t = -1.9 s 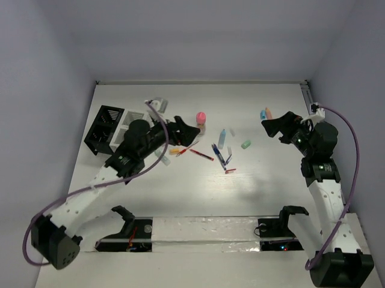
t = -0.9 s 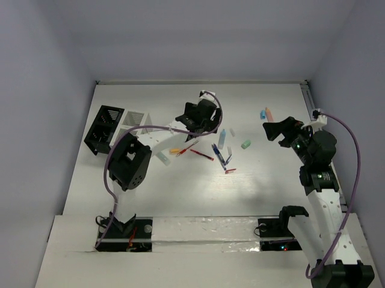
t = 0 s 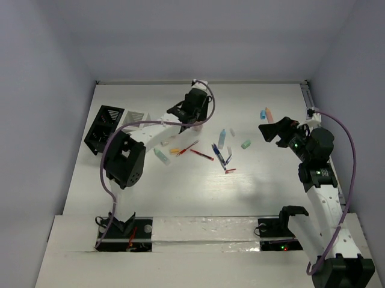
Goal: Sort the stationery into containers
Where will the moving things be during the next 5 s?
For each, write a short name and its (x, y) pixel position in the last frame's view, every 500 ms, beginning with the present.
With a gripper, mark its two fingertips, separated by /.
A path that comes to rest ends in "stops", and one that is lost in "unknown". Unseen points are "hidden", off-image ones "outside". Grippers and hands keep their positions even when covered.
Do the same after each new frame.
pink-capped bottle: (198, 121) (142, 111) (108, 113) (109, 116) stops
robot's left gripper: (194, 111)/(202, 112) (105, 71)/(114, 68) (95, 104)/(103, 100) (97, 103)/(105, 99) (97, 104)/(113, 96) (165, 114)/(178, 112) (166, 142)/(176, 141) (160, 138)/(170, 136) (162, 140)/(166, 139) (167, 129)/(171, 128) (120, 114)/(125, 112)
robot's right gripper: (259, 125)/(274, 128) (257, 126)/(271, 128) (255, 127)/(268, 129) (254, 127)/(267, 129) stops

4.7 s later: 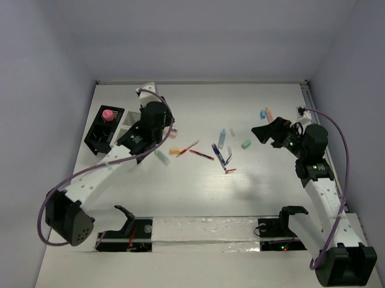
robot's left gripper: (162, 111)/(167, 110) (100, 128)/(105, 125) (97, 133)/(104, 129) (113, 125)/(125, 119) (170, 135)/(187, 132) (164, 133)/(180, 127) (167, 130)/(178, 126) (171, 128)/(176, 126) (160, 98)/(166, 96) (91, 126)/(97, 122) (86, 131)/(92, 128)

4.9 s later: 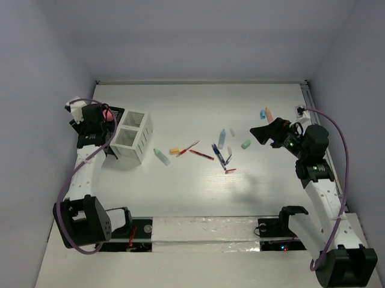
green highlighter: (162, 157) (162, 157) (162, 157) (162, 157) (162, 157) (162, 157) (162, 157) (162, 157) (162, 157) (168, 149) (187, 134)
robot's left gripper: (86, 132)/(91, 129) (90, 128)/(95, 125) (88, 129)/(100, 120) (91, 105)/(111, 93) (135, 123)/(155, 124) (131, 125)/(152, 131) (122, 126)/(144, 135) (121, 128)/(144, 136) (121, 128)/(143, 135) (135, 126)/(154, 133) (167, 142)/(174, 144)
robot's right gripper: (250, 129)/(263, 130) (250, 129)/(262, 130) (249, 130)/(261, 130) (249, 130)/(261, 130) (245, 131)/(257, 133) (178, 146)/(192, 138) (151, 151)/(163, 141) (157, 154)/(164, 147) (158, 155)/(162, 151) (163, 143)/(167, 141) (187, 123)/(192, 122)

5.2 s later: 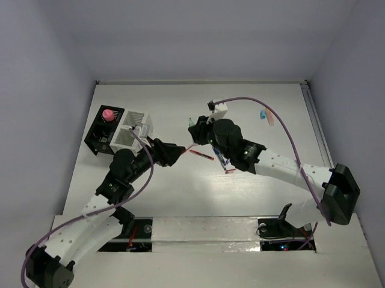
green highlighter: (193, 130) (193, 132) (193, 133) (194, 135) (189, 135) (188, 138) (190, 139) stops
robot's left gripper: (177, 144)/(184, 147) (189, 145)/(195, 147) (194, 142)/(198, 143) (195, 142)/(196, 143) (191, 142)/(193, 142) (190, 146)/(192, 147) (192, 147)/(193, 147) stops
robot's right gripper: (190, 127)/(195, 125) (190, 128)/(195, 127) (189, 131)/(193, 130) (189, 133)/(193, 132) (219, 128)/(231, 128) (236, 151)/(253, 154) (238, 146)/(251, 149) (242, 143)/(253, 145) (249, 146)/(262, 148) (258, 148)/(271, 150) (246, 139)/(257, 143)

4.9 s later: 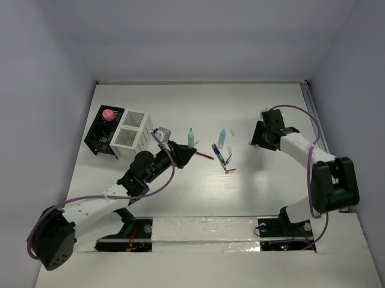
green highlighter cap: (253, 145) hidden hidden (252, 142) (252, 140) (253, 138) (215, 123) (197, 122) (191, 125) (191, 128) (190, 132)
robot's right gripper: (254, 143)/(266, 146) (239, 141)/(253, 148) (243, 139)/(258, 146) (246, 137)/(257, 141) (250, 139)/(259, 141) (253, 139)/(257, 140) (212, 114)/(216, 115) (190, 124)/(194, 123) (190, 123)/(194, 122) (187, 129)/(191, 128) (186, 131)/(190, 131)

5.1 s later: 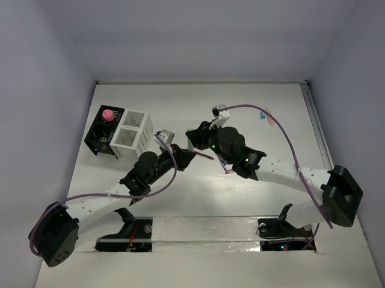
green highlighter: (191, 143) (192, 148) (194, 146) (192, 142) (188, 138) (166, 121) (147, 109) (140, 116) (132, 122) stops
green highlighter cap: (190, 133) (193, 137) (196, 136) (193, 131) (188, 127) (166, 110) (148, 96) hidden (126, 122) (128, 119) (131, 116)
robot's left gripper: (192, 151)/(194, 151) (193, 155)/(195, 156) (195, 153)/(197, 154) (197, 153)/(198, 154) (186, 148)/(191, 150) (155, 140)/(172, 146) (127, 134)/(149, 138) (122, 133)/(145, 136) (123, 130)/(146, 133) (149, 127)/(169, 132) (179, 140)/(193, 144)
robot's right gripper: (186, 133)/(190, 132) (189, 140)/(193, 139) (191, 138)/(195, 138) (194, 138)/(198, 138) (187, 127)/(190, 127) (171, 105)/(175, 104) (136, 93)/(140, 92) (130, 101)/(133, 99) (130, 107)/(142, 100) (211, 113)/(222, 112) (221, 135)/(232, 135)

